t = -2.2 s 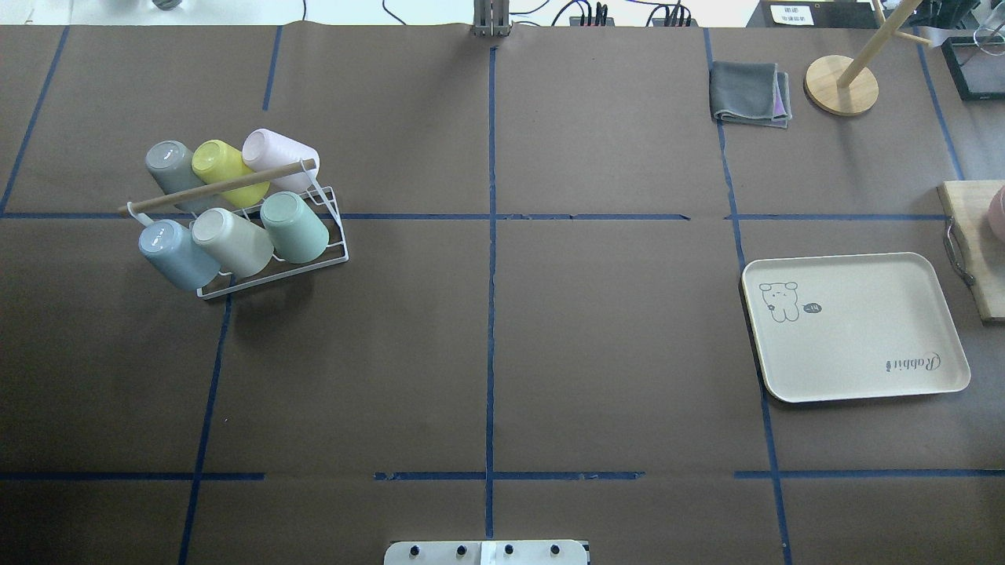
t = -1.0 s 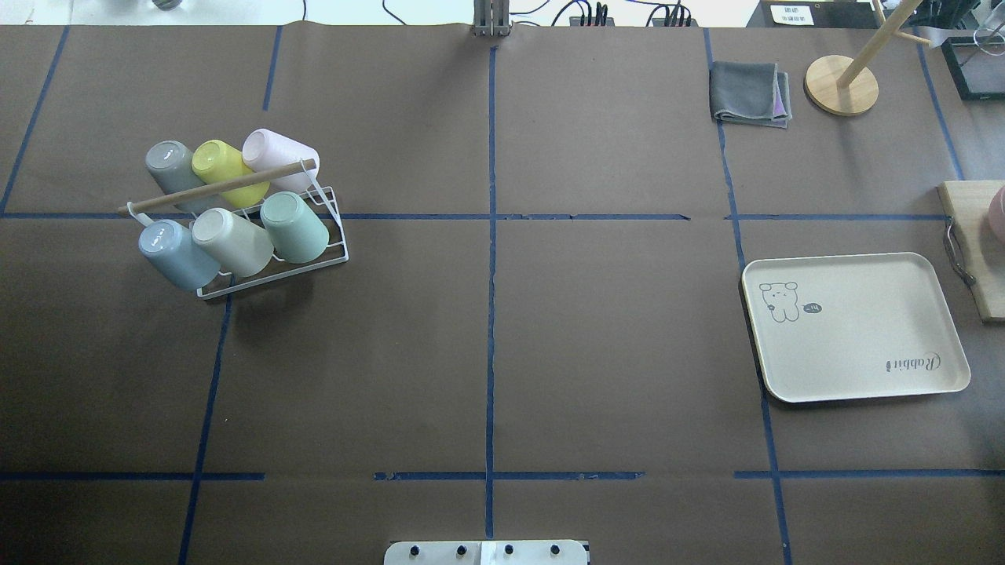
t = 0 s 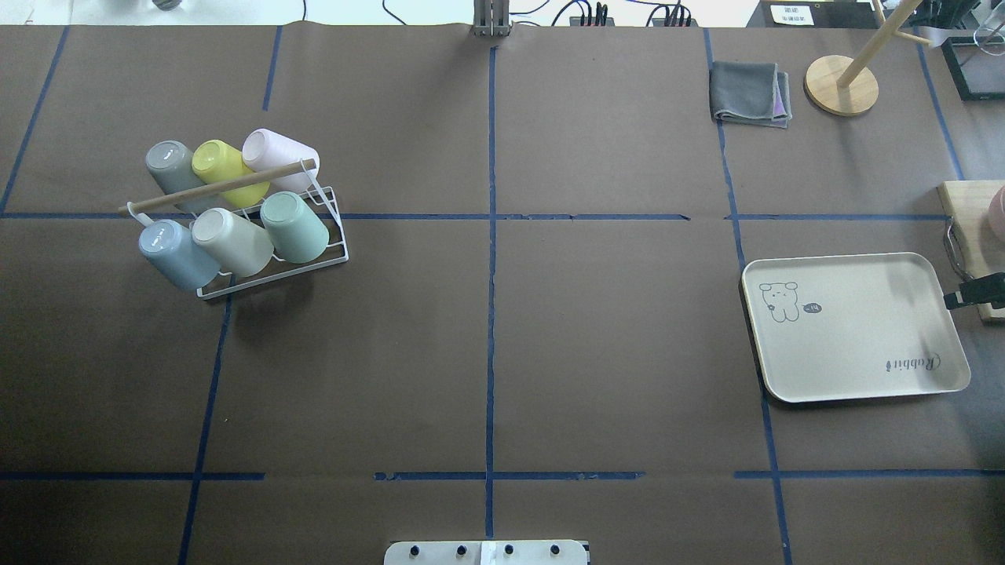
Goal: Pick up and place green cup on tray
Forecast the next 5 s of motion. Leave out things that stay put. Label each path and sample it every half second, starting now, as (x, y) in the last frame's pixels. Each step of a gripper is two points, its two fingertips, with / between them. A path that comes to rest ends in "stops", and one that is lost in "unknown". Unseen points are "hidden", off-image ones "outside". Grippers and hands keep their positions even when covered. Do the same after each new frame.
cream rabbit tray: (854, 326) (854, 326) (854, 326) (854, 326) (845, 325) (739, 315) (609, 303) (509, 305) (492, 325) stops
robot's right gripper: (937, 304)/(977, 304) (927, 311)/(956, 310) (930, 319)/(952, 318) (935, 324)/(950, 323) (934, 320)/(937, 320) (872, 285)/(875, 286) (698, 277)/(701, 278) (601, 306)/(604, 306) (586, 321)/(599, 322) (628, 267)/(678, 273) (770, 206)/(829, 195)

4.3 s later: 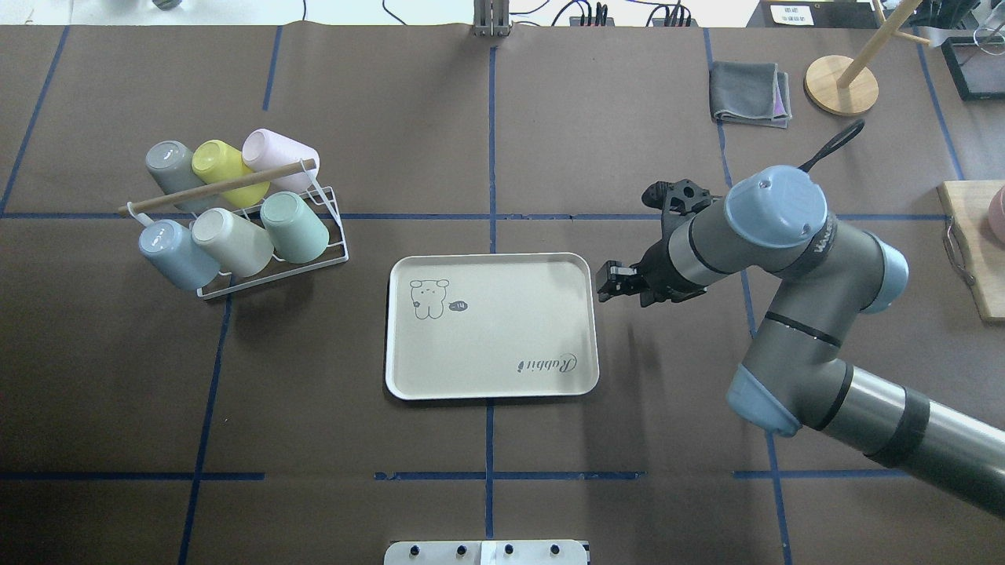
robot's left gripper: outside outside outside outside outside (49, 56)/(96, 113) (146, 92)/(161, 171) (179, 117)/(155, 194) (244, 164)/(196, 224) (283, 183)/(235, 233) (294, 186)/(247, 234)
robot's right gripper: (604, 294)/(641, 298) (710, 220)/(768, 217) (923, 200)/(980, 175) outside outside outside outside outside stops

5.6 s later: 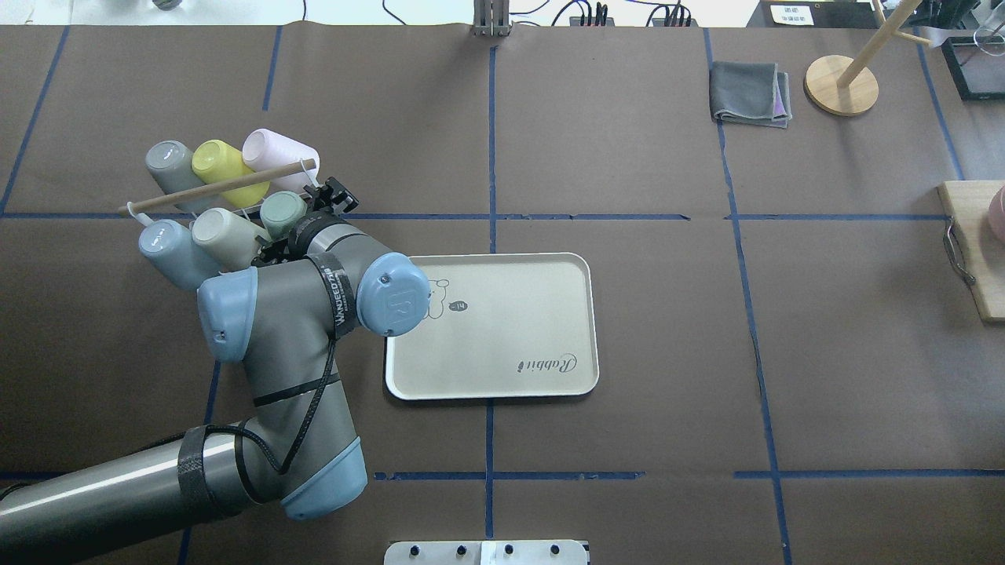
green cup: (294, 226) (294, 225) (293, 224) (291, 221) (271, 205) (240, 185) (250, 177) (287, 179) hidden (434, 220) (463, 262)
robot's left gripper: (304, 195)/(261, 241) (306, 202)/(268, 245) (306, 205)/(272, 245) (305, 202)/(277, 236) (285, 191)/(255, 227) (269, 163)/(241, 208) (283, 153)/(279, 211) (321, 160)/(347, 216) (392, 170)/(429, 210) (426, 199)/(459, 231) (462, 245)/(490, 276)

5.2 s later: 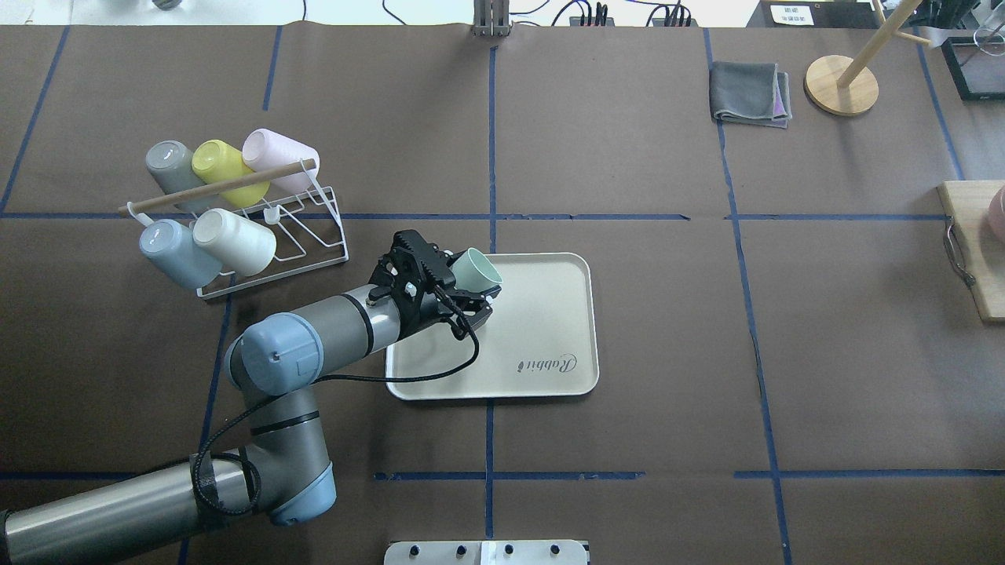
green cup: (473, 276) (481, 285) (488, 293) (489, 293) (490, 292) (488, 293) (488, 295) stops
robot's left gripper: (468, 255)/(496, 287) (483, 270)/(513, 305) (481, 273)/(511, 309) (480, 273)/(511, 310) (479, 273)/(511, 311) (479, 272)/(510, 311) (476, 273)/(508, 312) (476, 274)/(508, 313) (475, 268)/(510, 311) (433, 234)/(469, 282) (288, 136)/(318, 183)

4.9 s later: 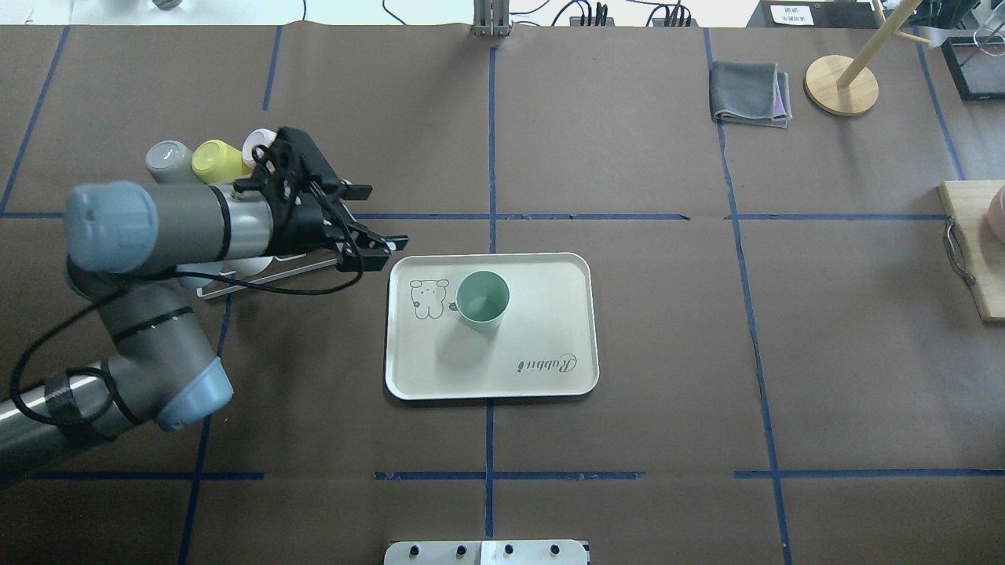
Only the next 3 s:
robot's left gripper: (327, 161)/(360, 207) (108, 72)/(134, 125) outside outside outside stops

